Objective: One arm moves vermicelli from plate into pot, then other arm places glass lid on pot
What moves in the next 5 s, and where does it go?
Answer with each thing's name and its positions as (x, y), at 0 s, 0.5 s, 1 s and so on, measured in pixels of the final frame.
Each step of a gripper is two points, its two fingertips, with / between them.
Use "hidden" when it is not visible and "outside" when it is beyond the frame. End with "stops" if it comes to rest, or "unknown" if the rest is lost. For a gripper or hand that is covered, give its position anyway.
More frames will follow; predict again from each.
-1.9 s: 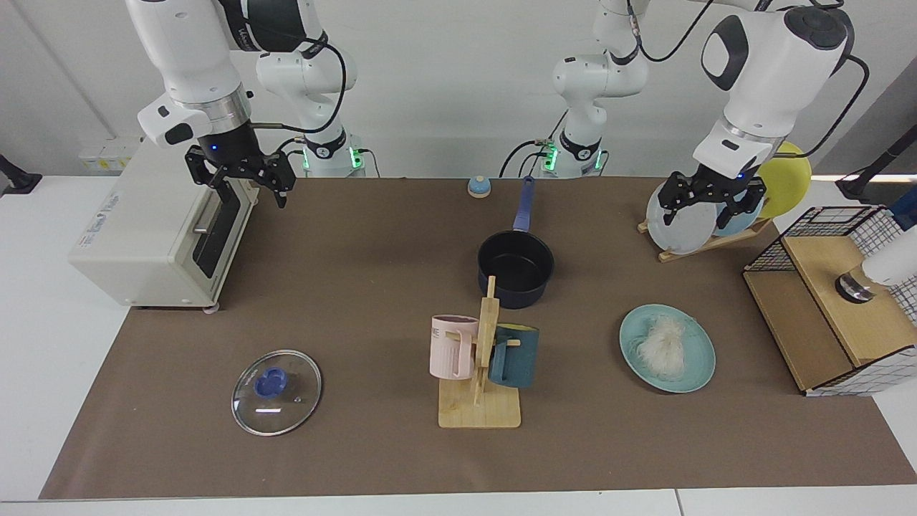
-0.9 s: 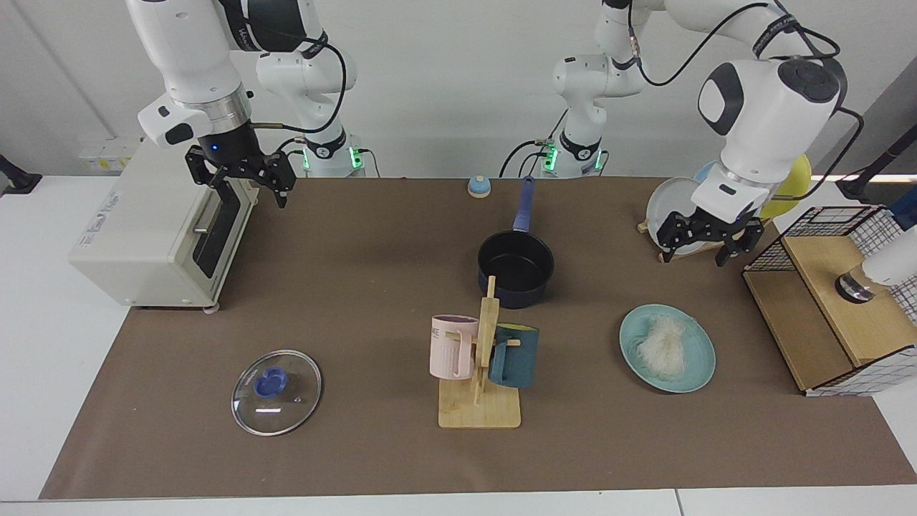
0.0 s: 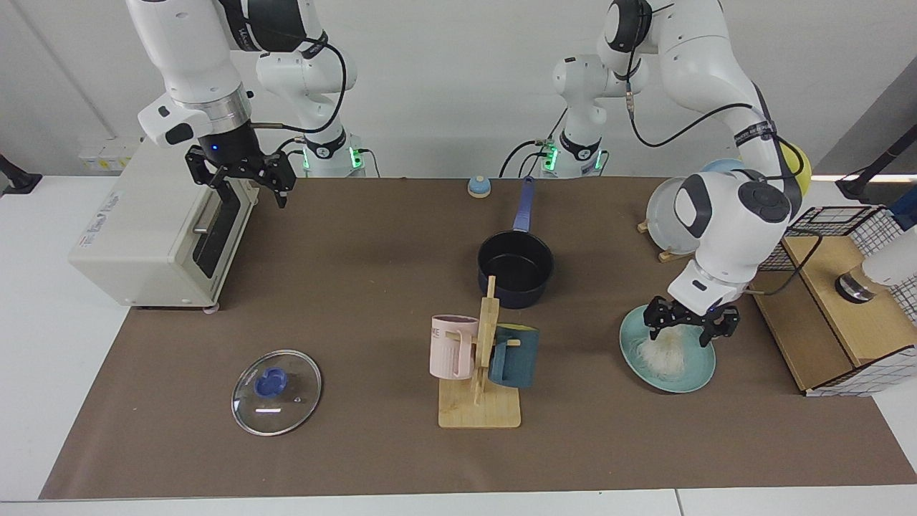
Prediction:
white vermicelli bundle: (662, 348) (662, 350) (665, 355) (669, 358) (676, 351) (667, 313) (589, 281) (531, 263) (516, 267) stops
robot's left gripper: (655, 337)/(700, 343) (642, 344)/(685, 350) (640, 345)/(682, 352) (655, 354)/(674, 357) (665, 352)/(681, 355) (656, 299)/(673, 302) (590, 272)/(605, 273) (515, 258)/(530, 258) (507, 263)/(520, 263) (507, 271)/(520, 272) (500, 270)/(529, 271)
robot's right gripper: (231, 201)/(283, 205) (231, 201)/(283, 205) (231, 201)/(283, 205) (231, 201)/(283, 205) (229, 211)/(280, 215) (223, 293)/(274, 298) (232, 358)/(280, 363) (241, 374)/(288, 378) (245, 380)/(291, 384) (248, 381)/(293, 385) (255, 389)/(286, 391)

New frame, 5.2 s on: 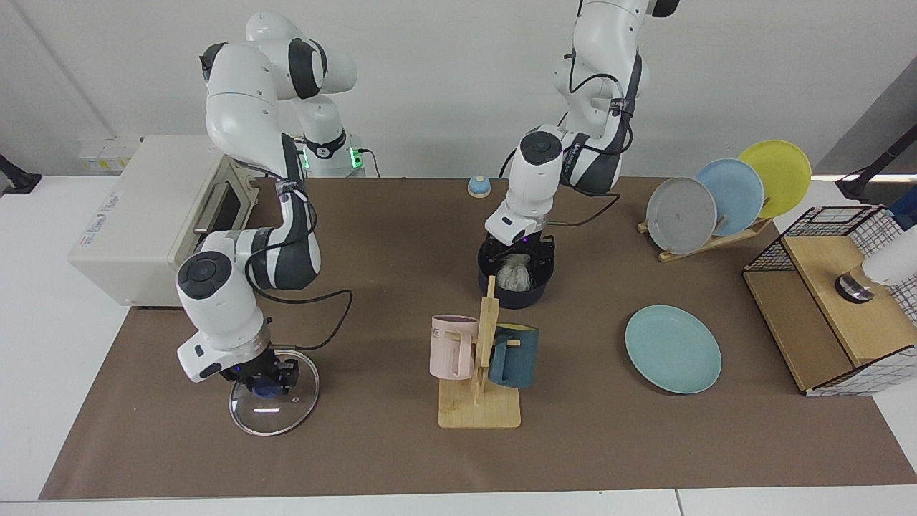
glass lid with blue knob: (274, 393) (277, 393) (280, 360) (342, 270) (421, 230) (449, 222) (494, 240) (511, 250) (516, 255) stops
robot's left gripper: (496, 267)/(534, 269) (521, 244)/(564, 244) (641, 241)/(689, 241) (685, 211)/(735, 210) (678, 209)/(728, 211) stops
robot's right gripper: (255, 389)/(286, 391) (258, 388)/(288, 391) (269, 334)/(301, 337) (348, 244)/(379, 249) (424, 211)/(455, 214) (473, 223)/(501, 225) (491, 237)/(519, 239) (501, 243)/(529, 244) (500, 251)/(527, 251) stops

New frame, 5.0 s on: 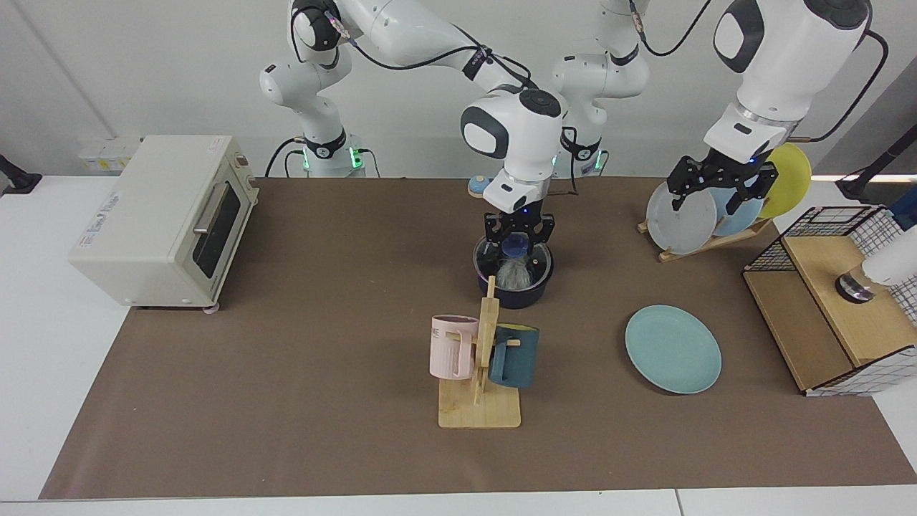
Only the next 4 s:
robot's right gripper: (500, 253)/(527, 254) (504, 250)/(531, 250) (503, 250)/(530, 251) (498, 249)/(535, 249) (463, 234)/(507, 239) (362, 213)/(410, 224) (264, 227)/(315, 238) (227, 231)/(279, 240) (230, 221)/(279, 229)

